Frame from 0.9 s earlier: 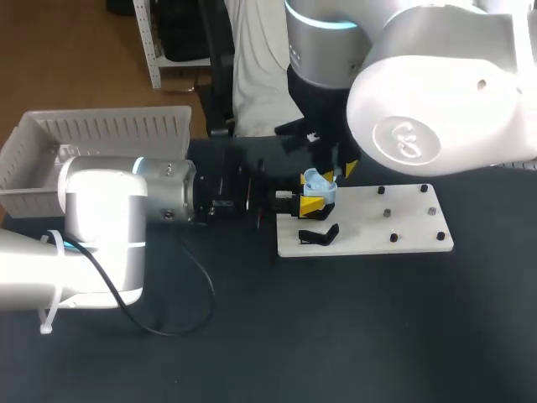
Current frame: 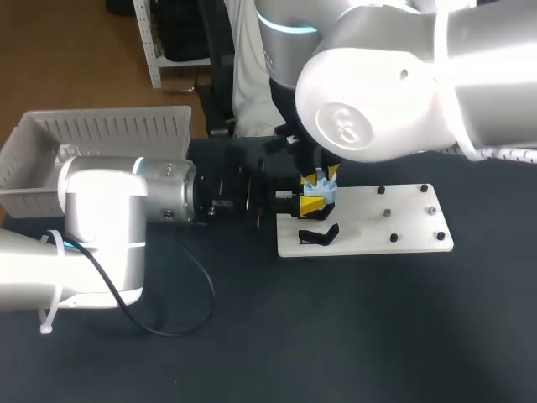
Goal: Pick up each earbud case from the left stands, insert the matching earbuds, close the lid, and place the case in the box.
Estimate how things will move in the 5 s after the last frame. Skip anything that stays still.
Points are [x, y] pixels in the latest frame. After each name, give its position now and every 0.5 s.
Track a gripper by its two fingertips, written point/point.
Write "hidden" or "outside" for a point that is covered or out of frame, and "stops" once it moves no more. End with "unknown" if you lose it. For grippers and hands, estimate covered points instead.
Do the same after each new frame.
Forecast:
robot's right gripper: [318, 181]/[328, 177] [312, 184]/[322, 180] [312, 185]/[322, 181] [312, 184]/[322, 180] [312, 183]/[321, 179] [312, 183]/[321, 179] [312, 185]/[321, 181] [301, 187]/[328, 176] [314, 150]/[370, 140] [332, 155]/[386, 148] [328, 171]/[382, 163]

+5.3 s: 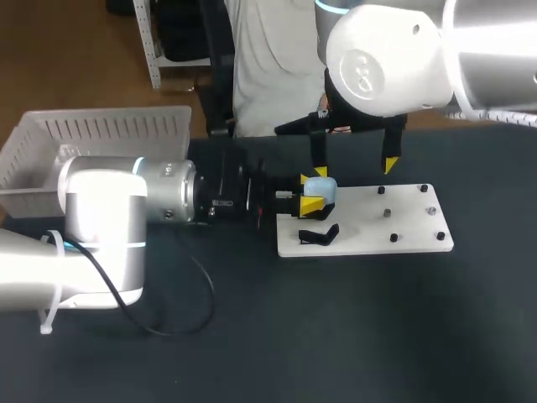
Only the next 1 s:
light blue earbud case: [320, 191] [320, 191] [265, 160]
robot's left gripper: [322, 188]/[322, 199] [322, 188]/[322, 199] [267, 159]/[268, 169]
robot's right gripper: [331, 178]/[386, 170] [351, 145]/[409, 144] [382, 140]/[441, 143]

